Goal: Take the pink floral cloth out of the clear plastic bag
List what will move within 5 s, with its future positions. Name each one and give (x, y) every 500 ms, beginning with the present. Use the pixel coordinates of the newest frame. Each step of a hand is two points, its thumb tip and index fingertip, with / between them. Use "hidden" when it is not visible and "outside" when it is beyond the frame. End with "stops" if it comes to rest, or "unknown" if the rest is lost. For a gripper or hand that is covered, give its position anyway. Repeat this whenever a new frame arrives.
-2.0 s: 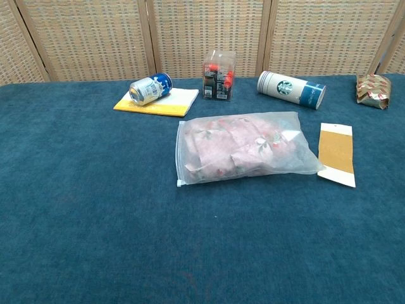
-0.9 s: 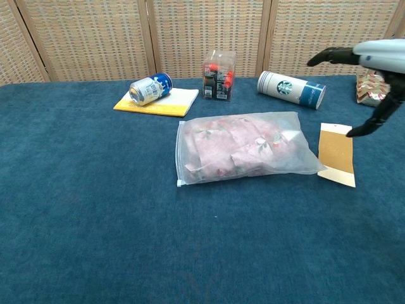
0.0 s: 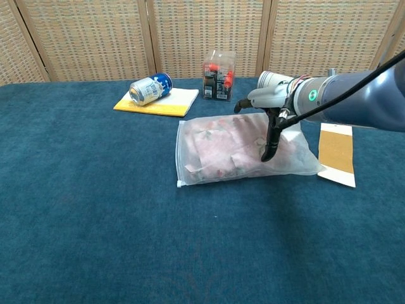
clear plastic zip bag: (246, 148) (246, 151) (243, 150) (225, 150) (193, 128) (176, 113) (173, 110) (171, 109) (169, 111) (166, 112) (166, 115)
pink floral cloth: (238, 148) (239, 151) (236, 152) (216, 151) (181, 129) (162, 114) (160, 111) (161, 111) (159, 112) stops
left robot hand: outside outside outside outside (55, 107)/(85, 52) (71, 108)/(97, 57) (91, 110)/(117, 60) (101, 117)/(132, 64) (111, 120)/(138, 70) (109, 107)/(127, 74) (110, 102)/(124, 76)
right robot hand: (263, 160)/(235, 112) (261, 165)/(236, 119) (258, 157)/(240, 127) (241, 147)/(228, 121) (210, 128)/(204, 100) (193, 114)/(192, 85) (190, 111)/(189, 81) (183, 111)/(185, 80) (179, 110)/(179, 80) (180, 111)/(182, 81) (185, 113)/(185, 84)

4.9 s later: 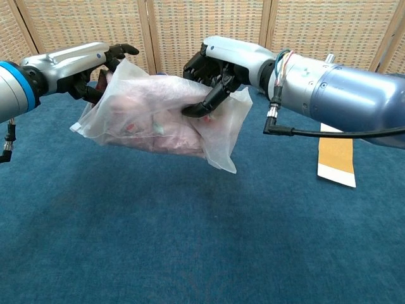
clear plastic zip bag: (166, 113) (167, 123) (164, 129) (172, 122) (187, 115) (195, 113) (194, 115) (192, 116) (192, 116) (195, 114) (211, 110)
pink floral cloth: (158, 114) (158, 119) (158, 122) (167, 113) (182, 104) (191, 101) (190, 106) (188, 110) (188, 110) (187, 107) (183, 98)
left robot hand: (109, 102)/(123, 75) (117, 102)/(131, 79) (132, 95)/(149, 73) (150, 81)/(169, 60) (168, 72)/(185, 50) (179, 69)/(196, 46) (182, 75)/(198, 52) (179, 84)/(195, 61) (175, 84)/(192, 63) (168, 79)/(184, 57) (144, 63)/(159, 41)
right robot hand: (182, 112)/(185, 82) (200, 120)/(188, 92) (276, 154)/(242, 98) (333, 162)/(278, 118) (304, 172)/(253, 161) (260, 175)/(219, 178) (238, 175)/(205, 178) (230, 174)/(202, 178) (226, 171)/(208, 177) (235, 165)/(225, 170) (271, 153)/(261, 160)

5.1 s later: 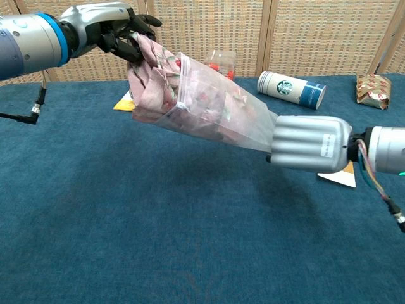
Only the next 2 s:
clear plastic zip bag: (214, 109) (291, 122) (301, 131) (287, 132) (288, 144)
pink floral cloth: (182, 96) (66, 98) (43, 114) (48, 140) (48, 142)
left robot hand: (139, 60)/(154, 38) (38, 23)/(53, 4) outside outside outside
right robot hand: (278, 151)/(268, 158) (358, 130)/(347, 136) (367, 129)/(356, 136) (388, 115)/(355, 106) (402, 101)/(361, 88)

